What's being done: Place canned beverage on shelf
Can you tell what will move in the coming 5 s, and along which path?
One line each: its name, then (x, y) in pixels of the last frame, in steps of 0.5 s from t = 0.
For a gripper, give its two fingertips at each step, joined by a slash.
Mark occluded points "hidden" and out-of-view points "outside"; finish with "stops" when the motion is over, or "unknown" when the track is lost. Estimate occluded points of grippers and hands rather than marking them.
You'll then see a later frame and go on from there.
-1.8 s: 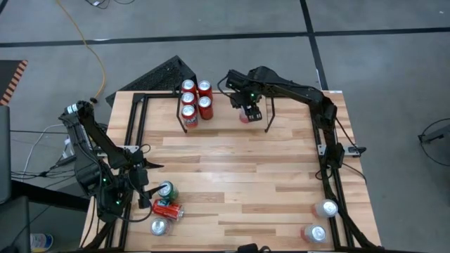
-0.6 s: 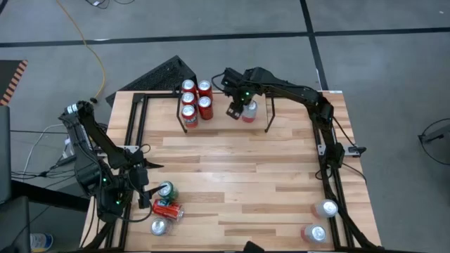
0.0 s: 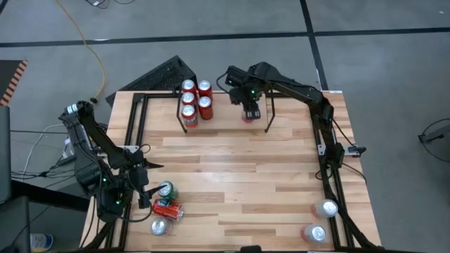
silver can with pink base: (248, 112) (248, 112) (248, 112) (248, 112) (248, 112) (247, 110) (240, 110) (230, 111) (228, 110) (226, 110) (224, 110)
robot's right gripper: (248, 110)/(247, 100) (250, 107)/(250, 96) (250, 112)/(249, 96) (249, 113)/(248, 97) (251, 115)/(250, 100) (251, 114)/(253, 102) (235, 108)/(245, 102) (227, 113)/(238, 106) (227, 113)/(239, 106) (228, 118)/(237, 108) (233, 118)/(230, 103)

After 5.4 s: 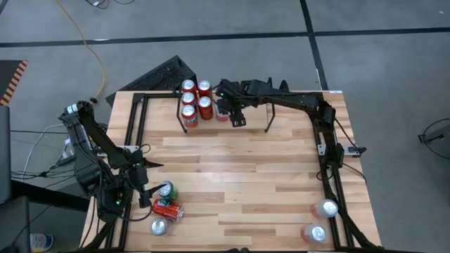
robot's left gripper: (165, 167)/(168, 185) (183, 137)/(189, 153) (219, 103)/(224, 118) (225, 93)/(232, 106) (220, 95)/(227, 108) (222, 102)/(225, 110) (226, 109)/(227, 110) (226, 107)/(227, 117) (229, 100)/(230, 114) (228, 94)/(228, 108) (224, 96)/(227, 110)
robot's right gripper: (230, 115)/(228, 100) (238, 118)/(238, 101) (263, 118)/(268, 100) (269, 130)/(272, 111) (265, 138)/(268, 119) (265, 139)/(268, 120) (265, 139)/(268, 120) (265, 142)/(268, 123) (265, 142)/(268, 123) (265, 142)/(268, 123) (264, 137)/(268, 118)

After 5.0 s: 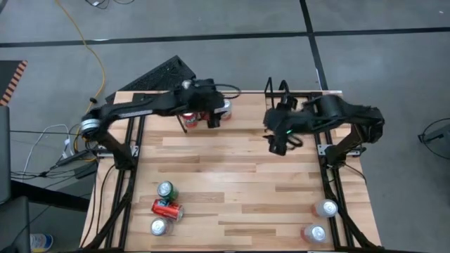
silver can with pink base: (225, 109) (225, 109) (225, 109) (225, 109) (225, 109) (223, 107) (221, 104) (219, 102) stops
robot's left gripper: (224, 96)/(227, 110) (170, 97)/(171, 115) (147, 105)/(145, 121) (151, 108)/(149, 124) (151, 108)/(149, 125) (151, 109)/(150, 126) (151, 109)/(150, 126) (152, 111)/(151, 127) (153, 111)/(152, 128) (159, 113)/(159, 129) (160, 113)/(160, 130)
robot's right gripper: (264, 137)/(268, 118) (233, 125)/(238, 112) (235, 114)/(235, 113) (231, 118)/(231, 118) (231, 113)/(231, 113) (229, 110)/(229, 110) (226, 105)/(226, 105) (220, 107)/(220, 107) (219, 102)/(219, 102) (219, 103)/(219, 103) (218, 106)/(218, 106)

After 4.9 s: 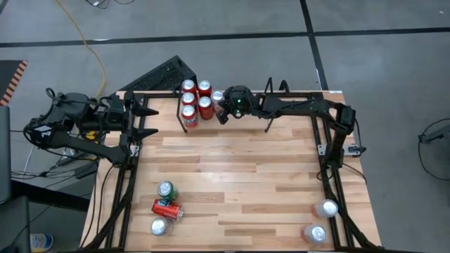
robot's left gripper: (160, 113)/(160, 130) (160, 113)/(160, 129) (160, 113)/(160, 130) (160, 113)/(160, 130) (160, 114)/(160, 130) (161, 115)/(160, 132) (182, 132)/(181, 149) (202, 141)/(198, 157) stops
robot's right gripper: (217, 105)/(217, 105) (214, 107)/(214, 107) (216, 103)/(216, 103) (218, 101)/(218, 101) (220, 100)/(220, 100) (227, 109)/(227, 109) (262, 144)/(262, 144) (294, 203)/(296, 198) (319, 245)/(326, 226) (320, 241)/(330, 225) (316, 238)/(326, 223)

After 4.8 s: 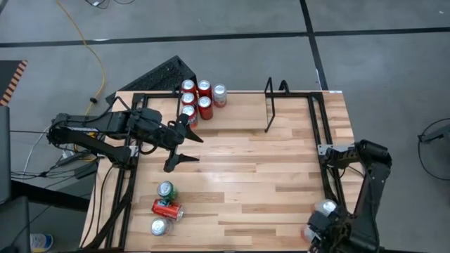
silver can with orange base: (314, 233) (314, 233) hidden hidden hidden hidden (260, 163) (255, 163) (248, 162) (246, 162) (245, 162)
robot's left gripper: (203, 142)/(200, 159) (203, 141)/(200, 158) (203, 141)/(199, 158) (200, 143)/(197, 160) (196, 145)/(193, 161) (196, 145)/(193, 161) (199, 144)/(196, 160) (198, 144)/(195, 160) stops
robot's right gripper: (318, 239)/(328, 223) (314, 240)/(323, 224) (306, 235)/(312, 222) (273, 204)/(272, 190) (249, 180)/(243, 169) (255, 175)/(250, 162) (257, 168)/(266, 159) (245, 164)/(255, 157) (241, 165)/(250, 156) (237, 166)/(248, 155) (237, 159)/(246, 144)

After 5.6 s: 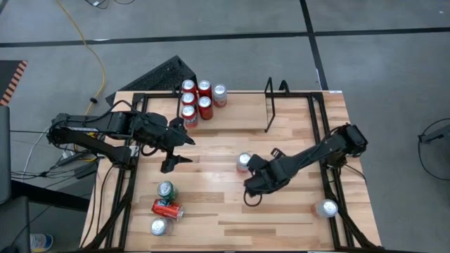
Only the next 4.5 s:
robot's left gripper: (195, 144)/(193, 160) (197, 144)/(195, 160) (204, 151)/(202, 166) (202, 159)/(199, 175) (202, 161)/(199, 177) (200, 165)/(196, 181) (200, 166)/(197, 182) (200, 168)/(196, 184) (201, 164)/(197, 181) (227, 150)/(225, 166)
robot's right gripper: (261, 167)/(262, 167) (242, 167)/(242, 167) (232, 155)/(232, 155) (237, 169)/(237, 169) (236, 153)/(236, 153) (240, 145)/(240, 145) (264, 146)/(264, 146) (258, 150)/(258, 150) (245, 164)/(245, 164) (256, 184)/(256, 184)

